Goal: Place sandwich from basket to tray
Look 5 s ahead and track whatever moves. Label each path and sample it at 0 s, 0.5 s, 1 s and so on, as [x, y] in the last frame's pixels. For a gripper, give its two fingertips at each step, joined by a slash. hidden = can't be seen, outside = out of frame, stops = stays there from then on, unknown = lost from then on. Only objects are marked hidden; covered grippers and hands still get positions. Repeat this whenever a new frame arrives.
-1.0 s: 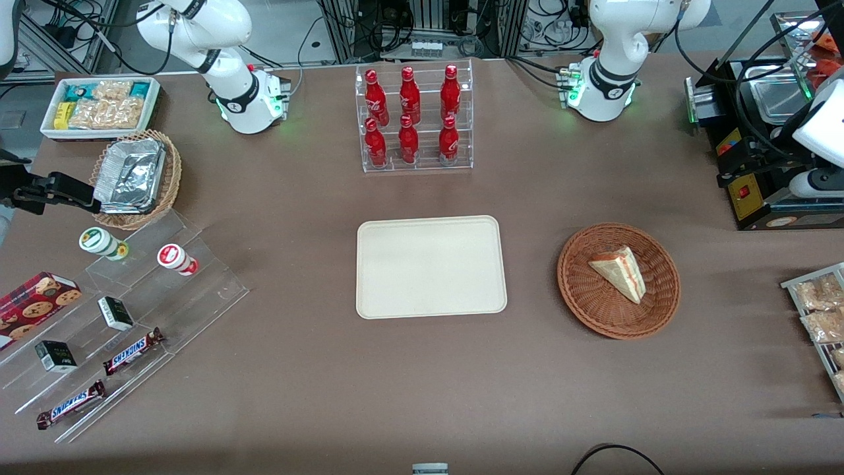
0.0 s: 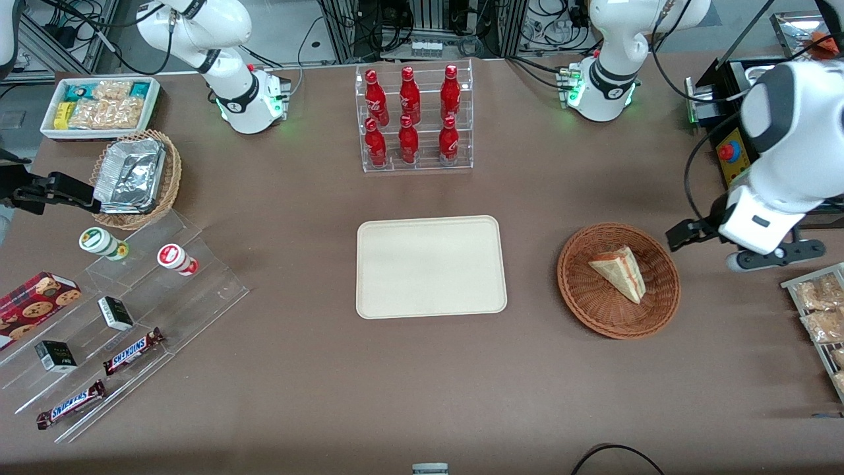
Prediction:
triangular sandwich: [621, 273] [621, 273] [621, 273] [621, 273] [620, 277] [611, 264] [540, 260] [452, 272] [428, 272] stops
gripper: [672, 247]/[718, 238] [629, 263]/[658, 241] [618, 262]/[643, 238] [607, 275]/[630, 252] [608, 274]/[621, 261] [624, 246]/[631, 241] [527, 240]/[535, 237] [442, 252]/[449, 252] [424, 255]/[431, 256] [422, 255]/[432, 254] [408, 254]/[443, 252]

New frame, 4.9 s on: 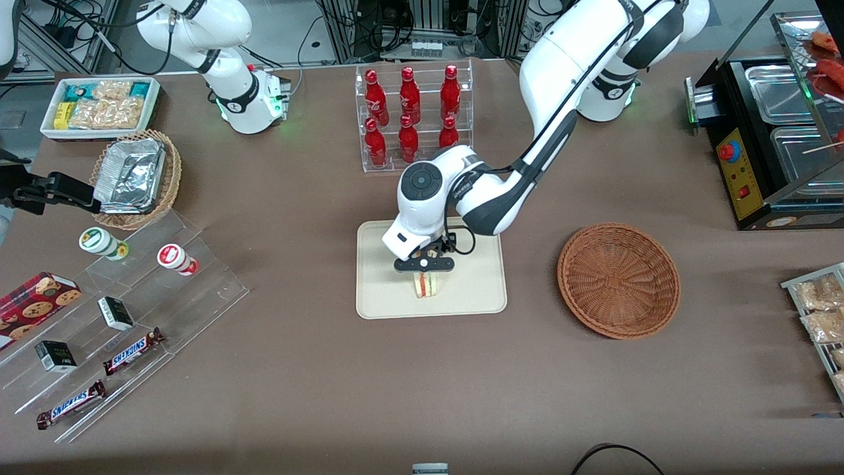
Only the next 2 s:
gripper: [410, 256]/[439, 255] [435, 250]/[477, 242] [541, 229]/[588, 215] [658, 179]/[713, 172] [687, 173]/[744, 171]

